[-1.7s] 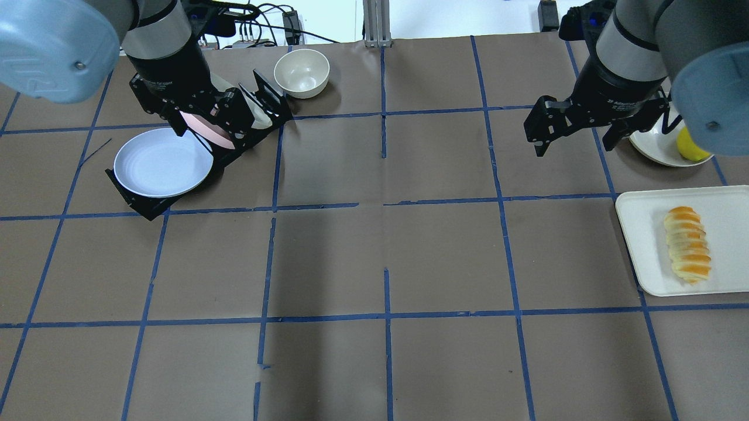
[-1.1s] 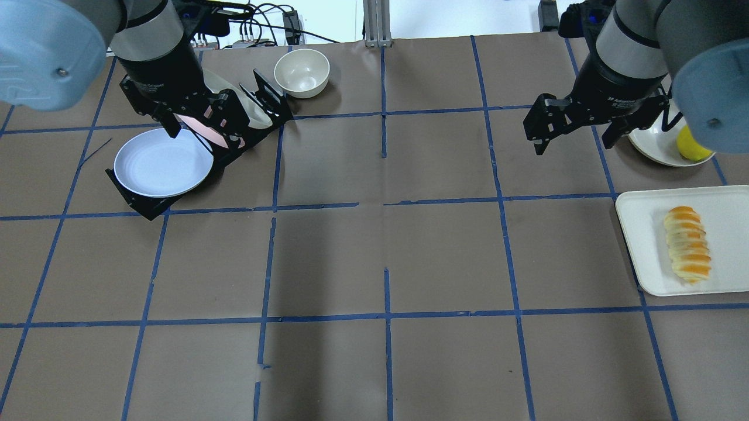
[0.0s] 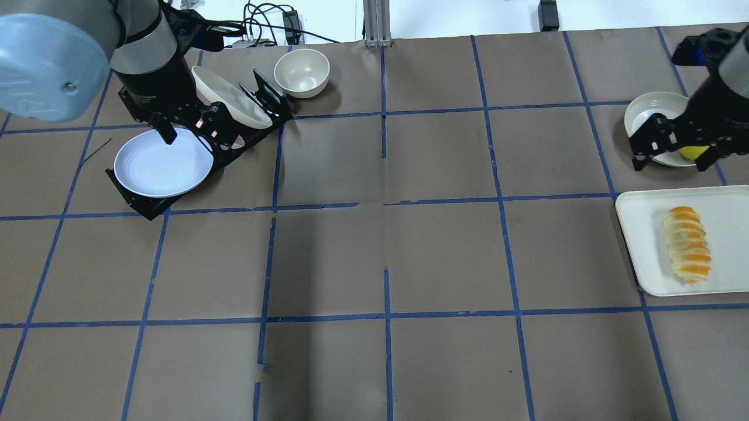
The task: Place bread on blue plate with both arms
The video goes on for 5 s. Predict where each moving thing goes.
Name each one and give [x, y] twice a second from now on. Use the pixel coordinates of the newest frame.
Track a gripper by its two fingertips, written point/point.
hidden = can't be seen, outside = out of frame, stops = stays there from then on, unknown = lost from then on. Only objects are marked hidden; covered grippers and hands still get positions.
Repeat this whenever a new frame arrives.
blue plate: [163, 163] [163, 163] [163, 163] [163, 163] [163, 163] [163, 163] [162, 162] [157, 161] [153, 159] [207, 160] [318, 165]
golden bread roll: [687, 244] [687, 244] [687, 244] [687, 244] [687, 244] [686, 244] [688, 237] [701, 216] [714, 194] [718, 154] [679, 115]
robot's left gripper: [172, 141]/[223, 155] [109, 133]/[151, 150] [96, 127]/[132, 140] [114, 114]/[145, 123] [120, 128]/[148, 134] [128, 142]/[153, 146] [138, 146]/[155, 149] [136, 137]/[138, 138] [116, 133]/[119, 133] [167, 141]/[171, 141] [278, 148]/[281, 147]
robot's right gripper: [635, 166]/[694, 166] [668, 195]/[721, 203] [654, 212]/[698, 219] [660, 222]/[706, 231] [663, 235]/[710, 245] [662, 239]/[708, 248] [662, 242]/[702, 249] [679, 240]/[689, 241] [703, 206]/[710, 207] [715, 146]/[723, 146] [664, 114]/[673, 113]

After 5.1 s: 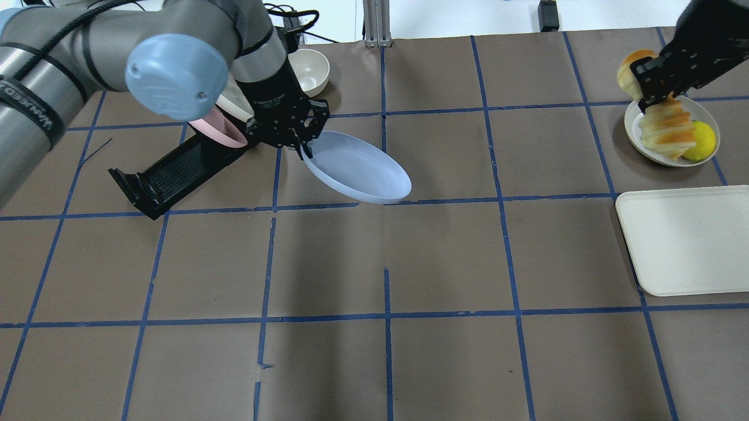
blue plate: [357, 167] [401, 228] [407, 237] stops
golden bread roll: [659, 106] [594, 114] [560, 124] [521, 142] [468, 176] [425, 207] [408, 225] [408, 234] stops
robot's left gripper: [304, 156]/[308, 155] [357, 193]/[367, 190] [330, 188]/[374, 176] [241, 148]/[289, 142] [193, 146]/[243, 143] [182, 143]/[232, 147] [167, 140]/[217, 144] stops
robot's right gripper: [644, 110]/[652, 108] [579, 118]/[587, 116] [548, 127]/[555, 124] [510, 146]/[516, 143] [455, 184]/[461, 181] [421, 209]/[426, 206] [408, 226]/[412, 223] [403, 238]/[420, 226] [395, 242]/[429, 217] [391, 207]/[430, 185] [425, 164]/[467, 146]

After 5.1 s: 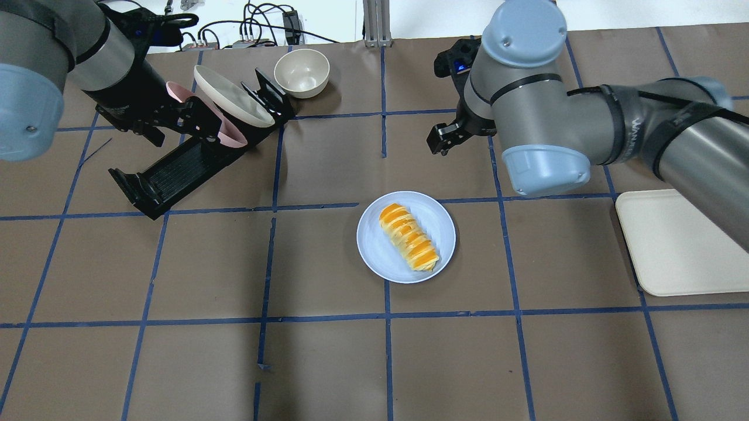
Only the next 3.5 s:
robot's right gripper: [440, 152]/[484, 135] [520, 125]/[574, 113] [587, 122]/[643, 118] [628, 151]/[685, 151] [625, 152]/[683, 151] [564, 145]/[622, 130] [526, 136]/[586, 112] [511, 138]/[570, 119]

